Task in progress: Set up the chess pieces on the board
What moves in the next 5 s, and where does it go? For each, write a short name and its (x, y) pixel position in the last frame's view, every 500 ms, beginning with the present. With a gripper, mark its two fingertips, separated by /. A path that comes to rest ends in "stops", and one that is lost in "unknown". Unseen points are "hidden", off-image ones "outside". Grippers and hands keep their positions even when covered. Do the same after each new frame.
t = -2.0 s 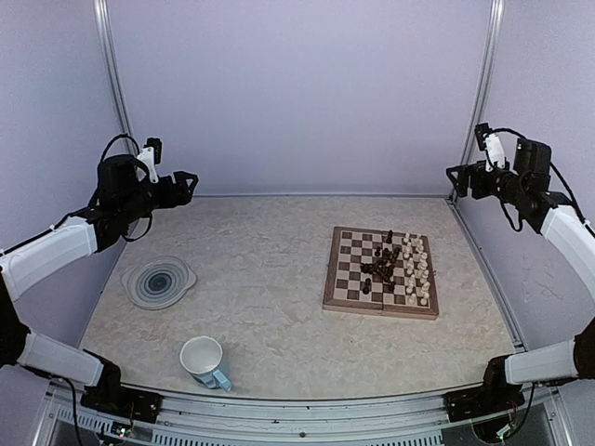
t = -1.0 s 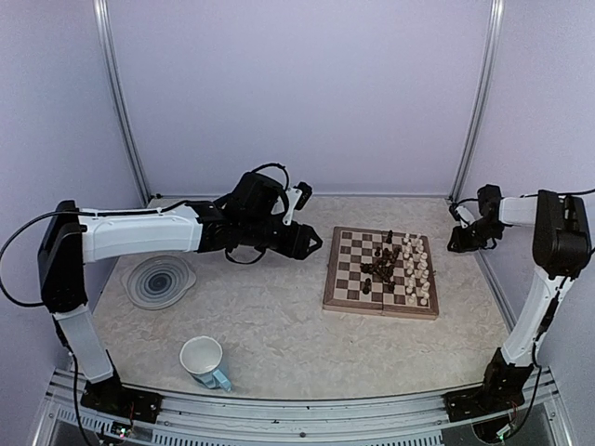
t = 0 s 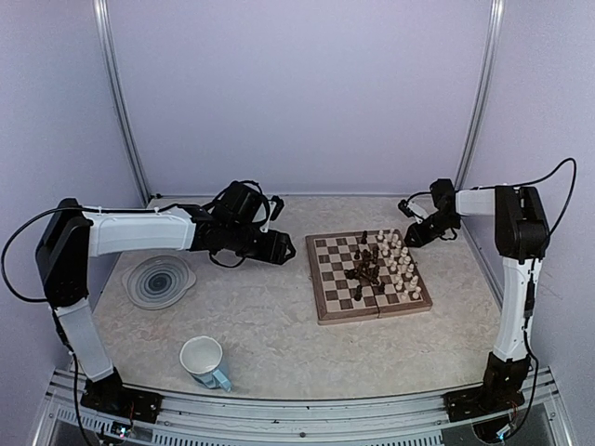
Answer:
wooden chessboard: (366, 275) (337, 289) (318, 302) (312, 308) (316, 308) (322, 308) (324, 309) (329, 310) (334, 310) (341, 311) (341, 311)
dark chess pawn: (364, 237) (322, 250) (296, 265) (288, 270) (291, 271) (295, 273) (296, 274) (299, 275) (302, 278) (310, 282) (310, 282)
dark chess piece: (358, 293) (344, 309) (336, 323) (334, 328) (339, 328) (348, 328) (350, 328) (357, 327) (365, 327) (379, 325) (379, 325)
dark chess pawn: (381, 287) (362, 295) (349, 304) (345, 308) (349, 307) (356, 307) (358, 306) (362, 306) (368, 305) (378, 304) (378, 304)
dark chess knight: (376, 270) (350, 281) (333, 293) (328, 297) (332, 297) (337, 297) (339, 297) (344, 298) (350, 298) (360, 298) (360, 298)
tall dark chess piece: (371, 280) (348, 291) (333, 302) (329, 308) (333, 308) (340, 308) (342, 308) (347, 308) (352, 308) (363, 308) (363, 308)
robot's left gripper: (272, 250)/(295, 254) (260, 239)/(284, 238) (253, 250)/(277, 248) (236, 261)/(264, 259) (238, 292)/(265, 293) (275, 316)/(298, 324) (277, 302)/(303, 312) (242, 296)/(270, 303) (261, 321)/(287, 332) (257, 268)/(279, 279) (292, 242)/(310, 249)
robot's right gripper: (404, 245)/(407, 243) (364, 249)/(366, 247) (339, 261)/(341, 258) (356, 243)/(361, 237) (393, 267)/(399, 258) (410, 250)/(418, 241) (416, 250)/(424, 242) stops

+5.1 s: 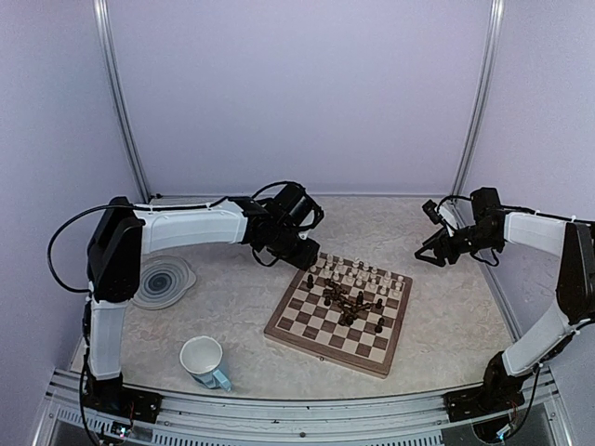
dark chess pawn: (310, 282) (310, 282) (309, 285) (307, 294) (307, 316) (308, 330) stops
robot's left gripper: (299, 255)/(315, 262) (304, 268)/(316, 274) (308, 273)/(315, 277) (309, 288)/(312, 290) (314, 318)/(317, 320) (313, 322)/(316, 325) (309, 319)/(320, 329) (295, 247)/(319, 261) (224, 204)/(247, 204) (235, 203)/(256, 203) (237, 205)/(257, 206)
robot's right gripper: (417, 255)/(425, 246) (417, 255)/(425, 245) (417, 255)/(425, 245) (417, 255)/(425, 246) (416, 257)/(425, 247) (416, 257)/(425, 247) (416, 257)/(425, 247) (417, 253)/(426, 242) (395, 274)/(397, 256) (403, 305)/(403, 292) (393, 326)/(391, 308)

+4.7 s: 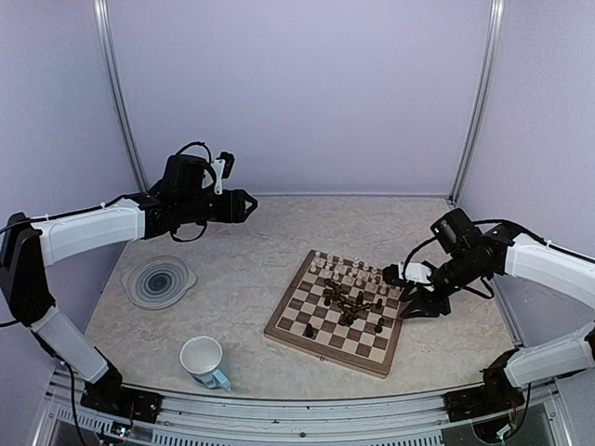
dark chess piece: (379, 325) (379, 325) (379, 325) (372, 312) (360, 310) (350, 320) (344, 329) (341, 333) (338, 337) stops
robot's right gripper: (402, 316)/(401, 301) (390, 329)/(387, 313) (381, 331)/(379, 322) (375, 315)/(374, 312) (367, 298)/(367, 295) (352, 323)/(351, 320) (342, 336)/(340, 332) (340, 338)/(339, 335) (341, 342)/(337, 332) (361, 297)/(360, 287) (378, 306)/(378, 294)

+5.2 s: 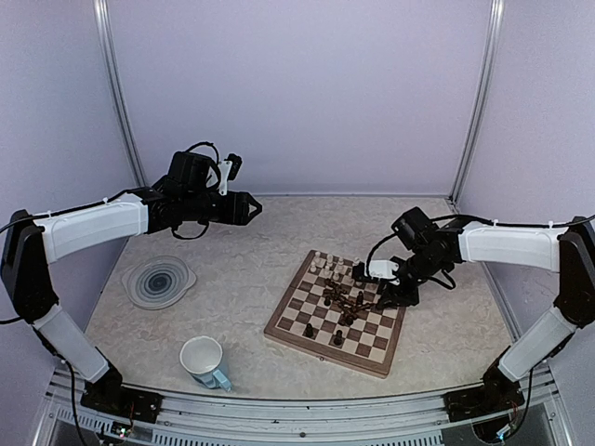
dark chess pawn: (378, 304) (378, 304) (381, 306) (382, 327) (381, 338) stops
dark chess knight: (360, 298) (360, 298) (360, 298) (360, 298) (360, 298) (360, 298) (360, 298) (360, 298) (359, 297) (358, 299) (358, 328)
robot's right gripper: (379, 306)/(380, 294) (380, 307)/(380, 301) (382, 304)/(382, 301) (383, 330)/(383, 327) (383, 341)/(382, 338) (383, 342)/(382, 339) (383, 344)/(379, 331) (367, 303)/(368, 292) (360, 298)/(362, 288) (358, 292)/(359, 288) (359, 310)/(358, 306)

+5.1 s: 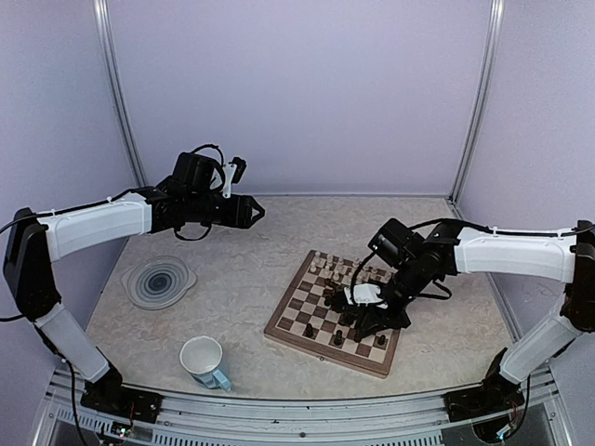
dark chess knight: (358, 335) (365, 350) stops
tall dark chess piece: hidden hidden hidden hidden hidden hidden (362, 309) (361, 312) (363, 305) (354, 277) (340, 252)
robot's left gripper: (243, 211)/(263, 213) (244, 214)/(264, 217) (244, 215)/(264, 217) (244, 212)/(264, 215) (244, 212)/(264, 215) (246, 213)/(266, 216) (250, 217)/(270, 221) (252, 218)/(272, 223) (254, 223)/(274, 228) (289, 239)/(306, 245) (317, 254)/(326, 252)
robot's right gripper: (360, 334)/(359, 329) (367, 349)/(366, 345) (363, 348)/(362, 344) (364, 350)/(363, 346) (368, 355)/(362, 338) (371, 303)/(370, 291) (370, 315)/(370, 299) (370, 315)/(370, 310) (375, 311)/(375, 306) (361, 268)/(361, 264) (352, 257)/(352, 253)

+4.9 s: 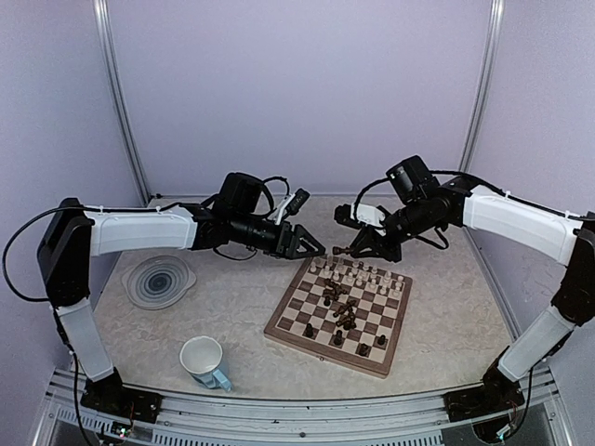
tall dark chess piece: (342, 251) (336, 255) (332, 255) (326, 241) (323, 221) (323, 220) (323, 221) (322, 224) (321, 222) (341, 248) (338, 297)
robot's left gripper: (313, 252)/(324, 252) (322, 257)/(329, 254) (326, 262)/(328, 261) (316, 248)/(317, 248) (313, 228)/(314, 229) (313, 229)/(314, 230) (313, 229)/(314, 230) (313, 232)/(315, 233) (287, 216)/(298, 219) (253, 193)/(269, 195) (253, 194)/(268, 196)
robot's right gripper: (353, 254)/(353, 250) (343, 260)/(343, 256) (340, 261)/(340, 255) (362, 215)/(363, 205) (346, 222)/(340, 222) (331, 224)/(326, 225) (326, 225)/(324, 225) (324, 224)/(322, 225) (325, 219)/(325, 217) (349, 246)/(349, 242) (342, 302)/(340, 297)

